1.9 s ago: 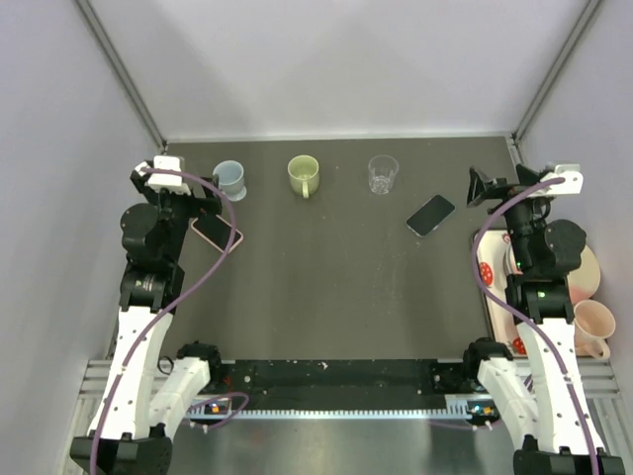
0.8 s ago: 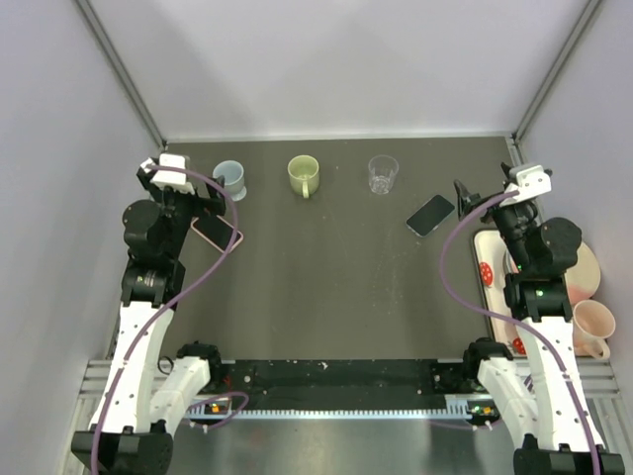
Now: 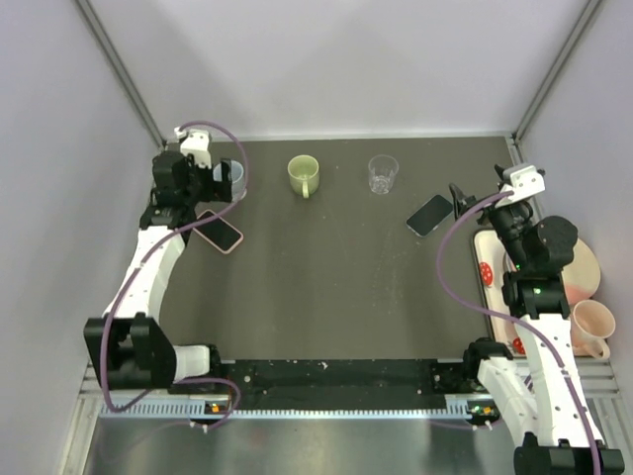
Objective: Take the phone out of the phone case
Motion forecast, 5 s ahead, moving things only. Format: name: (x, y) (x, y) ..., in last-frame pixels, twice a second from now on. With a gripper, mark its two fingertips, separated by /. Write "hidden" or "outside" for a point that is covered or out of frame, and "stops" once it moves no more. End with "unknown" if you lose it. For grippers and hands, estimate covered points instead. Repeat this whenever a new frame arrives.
black phone: (217, 231) (217, 231) (217, 231) (217, 231) (217, 231) (217, 231) (217, 231) (219, 232) (230, 243) (245, 258) (260, 272)
pink phone case: (217, 231) (217, 231) (217, 231) (217, 231) (217, 231) (217, 231) (217, 231) (219, 232) (230, 243) (245, 258) (260, 272)
robot's left gripper: (195, 177)/(230, 181) (189, 199)/(220, 198) (192, 203)/(222, 203) (195, 214)/(223, 213) (200, 221)/(227, 222) (205, 229)/(231, 230) (194, 211)/(221, 211) (197, 219)/(224, 218) (207, 222)/(231, 225) (236, 228)/(257, 237) (274, 248)/(290, 263)

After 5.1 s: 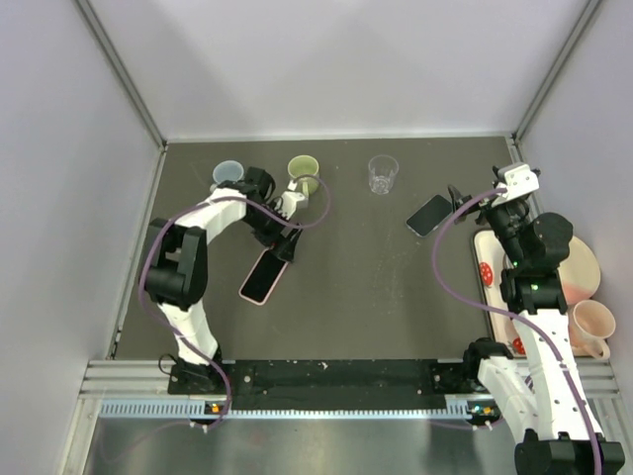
black phone: (264, 276) (264, 276) (264, 276) (264, 276) (264, 277) (282, 274) (325, 268) (347, 269) (344, 266) (341, 261) (341, 261)
pink phone case: (264, 276) (264, 276) (264, 276) (264, 276) (264, 277) (282, 274) (325, 268) (347, 269) (344, 266) (341, 261) (341, 261)
robot's left gripper: (276, 245)/(293, 261) (255, 250)/(278, 266) (248, 261)/(273, 277) (251, 271)/(275, 289) (254, 276)/(270, 289) (264, 269)/(280, 286) (324, 258)/(330, 280) (341, 259)/(343, 282) (334, 251)/(338, 280) (320, 232)/(329, 263) (257, 209)/(282, 233)
robot's right gripper: (450, 184)/(492, 167) (450, 184)/(492, 167) (450, 184)/(492, 167) (450, 184)/(492, 167) (450, 184)/(492, 167) (450, 184)/(492, 167) (451, 184)/(492, 166) (449, 186)/(490, 169) (443, 194)/(481, 174) (428, 210)/(460, 184) (404, 218)/(426, 186)

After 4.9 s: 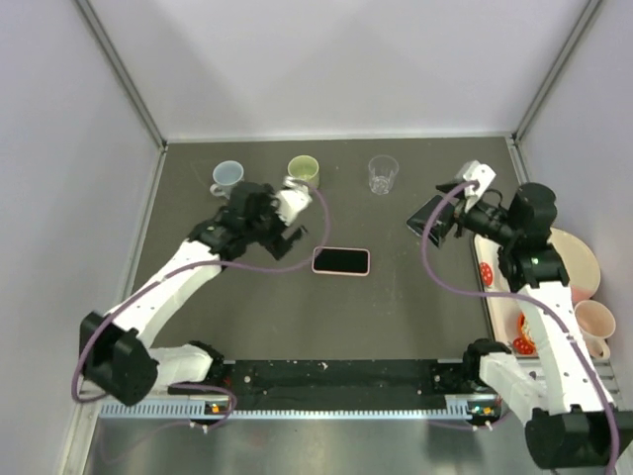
black phone: (341, 261) (341, 261) (341, 261) (341, 261) (341, 261) (341, 261) (341, 261) (341, 259) (341, 258) (342, 248) (344, 235)
pink phone case: (341, 261) (341, 261) (341, 261) (341, 261) (341, 261) (341, 261) (341, 261) (341, 259) (341, 258) (342, 248) (344, 235)
robot's left gripper: (270, 214)/(292, 241) (227, 201)/(256, 215) (218, 205)/(246, 216) (214, 210)/(242, 217) (216, 210)/(243, 217) (218, 210)/(244, 218) (219, 210)/(245, 218) (220, 211)/(245, 219) (219, 211)/(245, 219) (220, 211)/(246, 219) (207, 201)/(236, 209)
robot's right gripper: (411, 218)/(434, 187) (364, 254)/(372, 220) (346, 260)/(346, 229) (342, 274)/(341, 244) (340, 276)/(340, 247) (340, 276)/(339, 247) (339, 273)/(339, 249) (340, 272)/(338, 250) (340, 271)/(339, 249) (337, 257)/(339, 233) (342, 238)/(346, 210)

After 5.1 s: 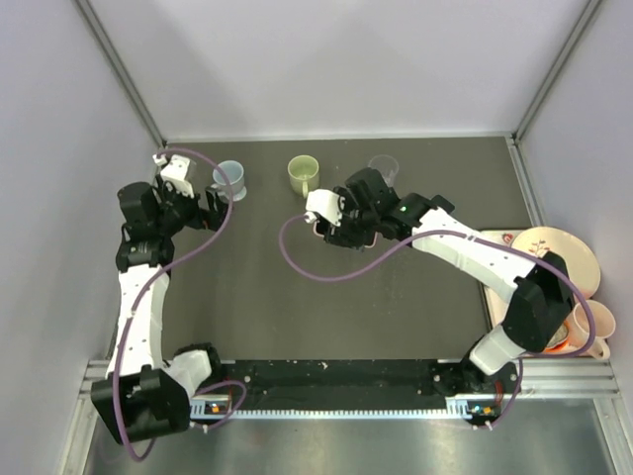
black phone: (345, 232) (345, 230) (339, 225) (330, 220) (323, 218) (318, 221) (316, 223) stops
pink phone case: (345, 232) (345, 230) (339, 225) (330, 220) (323, 218) (318, 221) (316, 223) stops
robot's left gripper: (200, 195)/(231, 204) (221, 193)/(248, 205) (279, 204)/(297, 221) (301, 216)/(313, 230) (304, 221)/(315, 230) (306, 223)/(315, 230) (309, 225)/(316, 231) (313, 229)/(317, 232) stops
robot's right gripper: (342, 239)/(347, 212) (341, 234)/(348, 207) (341, 240)/(347, 212) (327, 240)/(335, 212) (323, 237)/(332, 210) (319, 240)/(327, 213) stops

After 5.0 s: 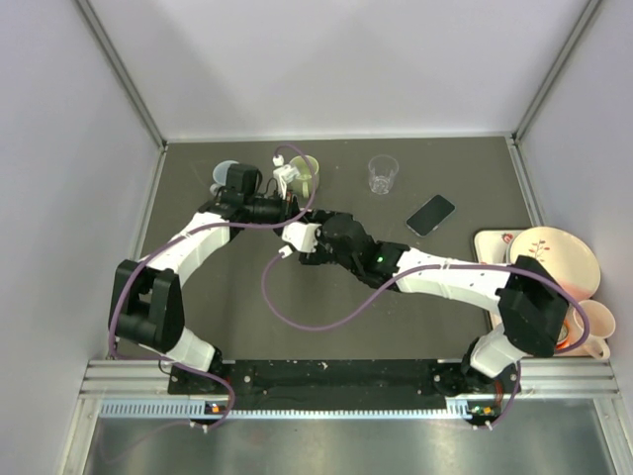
black phone: (314, 224) (307, 220) (299, 216) (296, 213) (306, 217) (310, 215) (310, 210) (310, 215) (315, 221) (317, 225) (317, 227)
pink phone case: (314, 224) (307, 220) (299, 216) (296, 213) (306, 217) (310, 215) (310, 210) (310, 215) (315, 221) (317, 225) (317, 227)
robot's left gripper: (315, 230)/(316, 232) (307, 226)/(309, 227) (294, 220)/(296, 220) (288, 215)/(290, 216) (295, 209)/(296, 211) (301, 222)/(302, 224) (299, 212)/(300, 215) (299, 219)/(300, 221) (307, 225)/(307, 227) (309, 229)/(309, 232) (307, 230)/(306, 234)
robot's right gripper: (318, 240)/(325, 214) (316, 241)/(325, 209) (317, 240)/(327, 206) (333, 217)/(350, 183) (341, 216)/(357, 185) (348, 215)/(359, 186) (354, 207)/(367, 177) (358, 207)/(367, 178) (357, 213)/(363, 188) (357, 209)/(361, 191) (354, 211)/(356, 202)

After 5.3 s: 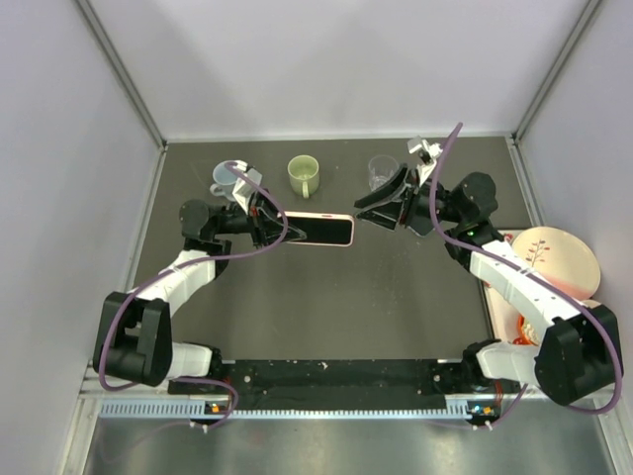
robot's right gripper: (355, 212)/(355, 203) (354, 217)/(355, 209) (353, 217)/(354, 210) (353, 215)/(353, 212) (353, 214)/(353, 213) (352, 214)/(352, 213) (350, 215)/(350, 214) (350, 215)/(350, 215) (350, 211)/(350, 210) stops

